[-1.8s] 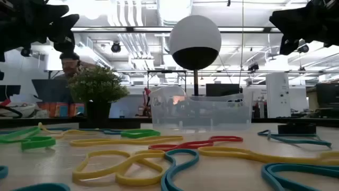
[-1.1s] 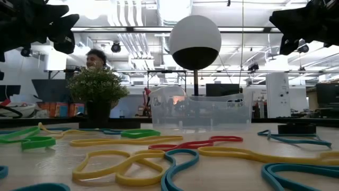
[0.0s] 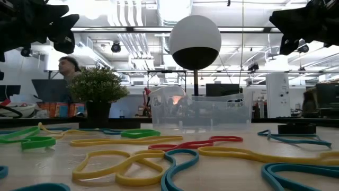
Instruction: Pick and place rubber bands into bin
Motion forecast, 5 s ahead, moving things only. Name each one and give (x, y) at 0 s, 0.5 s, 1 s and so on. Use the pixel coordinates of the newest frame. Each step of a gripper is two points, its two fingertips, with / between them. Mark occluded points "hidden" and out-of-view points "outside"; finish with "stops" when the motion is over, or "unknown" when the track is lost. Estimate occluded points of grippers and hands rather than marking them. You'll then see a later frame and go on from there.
robot's left gripper: (80, 22)/(72, 16) (80, 22)/(72, 16) (80, 22)/(72, 16) (82, 5)/outside outside (88, 10)/outside (110, 22)/(107, 12) (98, 70)/(95, 64) (90, 103)/(88, 103) (87, 120)/(86, 122) (90, 113)/(89, 116)
robot's right gripper: (272, 15)/(269, 18) (275, 2)/(273, 5) outside outside outside outside outside outside outside outside outside

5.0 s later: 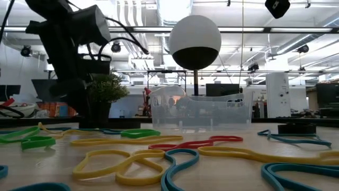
black rubber band: (110, 126) (110, 126) (109, 126) (112, 121) (124, 106) (147, 84) (169, 63) (176, 80) (182, 102) (187, 124) (189, 126)
robot's left gripper: (90, 113)/(89, 116) (95, 118)/(94, 121) (93, 125)/(92, 127) (94, 124)/(94, 124) (120, 83)/(120, 83) (150, 32)/(150, 32) (178, 34)/(178, 34) (187, 45)/(187, 45) (180, 61)/(181, 60) (181, 59)/(183, 55) (175, 53)/(176, 45)
robot's right gripper: outside outside outside outside outside outside/(254, 2) outside/(254, 2) outside/(255, 3) (284, 34)/(282, 37) (299, 57)/(296, 59) (298, 81)/(295, 82)

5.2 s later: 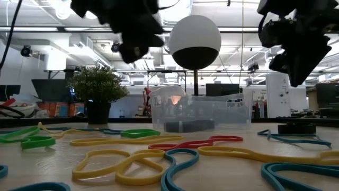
black rubber band: (297, 129) (297, 129) (297, 129) (297, 129) (297, 129) (300, 114) (284, 65) (252, 18) (215, 22) (198, 52) (194, 83)
robot's left gripper: (158, 42)/(158, 33) (120, 38)/(119, 31) (115, 43)/(113, 36) (115, 43)/(113, 37) (115, 43)/(114, 36) (116, 43)/(114, 36) (117, 44)/(116, 38) (120, 45)/(120, 40) (123, 45)/(122, 39) (125, 53)/(125, 48) (126, 53)/(126, 48)
robot's right gripper: (299, 84)/(296, 86) (305, 103)/(300, 103) (317, 124)/(311, 123) (314, 126)/(309, 125) (317, 130)/(313, 129) (315, 110)/(315, 110) (297, 25)/(297, 25) outside outside (194, 41)/(194, 41) (191, 63)/(191, 63)

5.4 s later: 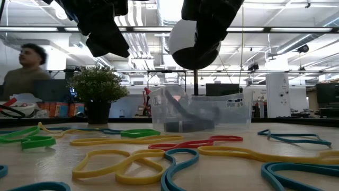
black rubber band: (191, 107) (186, 122) stops
yellow rubber band: (65, 132) (65, 132) (65, 132) (65, 132) (65, 132) (65, 132) (64, 132) (63, 133) (68, 119) (81, 98) (102, 62)
teal rubber band: (95, 131) (95, 131) (95, 131) (95, 131) (95, 131) (95, 131) (95, 131) (95, 131) (95, 131) (93, 127) (103, 117)
robot's left gripper: (127, 53)/(127, 48) (125, 53)/(125, 48) (67, 83)/(63, 78) (64, 93)/(61, 90) (46, 108)/(37, 107) (44, 129)/(32, 130) (40, 125)/(27, 125) (37, 129)/(28, 129) (39, 121)/(39, 121) (78, 65)/(78, 65) (116, 25)/(116, 25)
robot's right gripper: (191, 62)/(191, 63) (192, 47)/(191, 51) (231, 3)/(226, 11) outside outside outside outside outside outside (290, 6)/(286, 10) outside

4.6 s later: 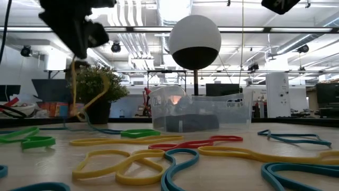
yellow rubber band: (87, 89) (106, 56) (139, 19) (76, 64) (38, 97) (108, 21) hidden (187, 66) (189, 97) (190, 112) (190, 114)
teal rubber band: (91, 123) (106, 116) (150, 103) (125, 122) (105, 136) stops
robot's left gripper: (83, 54)/(83, 54) (127, 21)/(127, 21) outside (84, 41)/(84, 41) (38, 76)/(38, 76) (134, 5)/(134, 5) (167, 9)/(167, 9) (184, 38)/(184, 38) (185, 47)/(185, 46) (180, 42)/(181, 37) (155, 19)/(154, 13)
robot's right gripper: (292, 4)/(287, 9) outside outside outside outside outside outside outside outside (284, 4)/(281, 8) outside

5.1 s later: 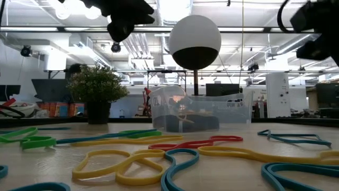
teal rubber band: hidden hidden hidden hidden hidden hidden (320, 34) (270, 5) (238, 19) (217, 60) (210, 92)
robot's left gripper: (152, 18)/(152, 12) (145, 22)/(144, 15) (144, 23)/(144, 17) (144, 24)/(144, 17) (144, 24)/(144, 17) (144, 24)/(144, 17) (143, 27)/(142, 21) stops
robot's right gripper: outside outside outside outside outside outside (288, 12)/(288, 12) outside outside (208, 43)/(208, 43) (204, 82)/(204, 82)

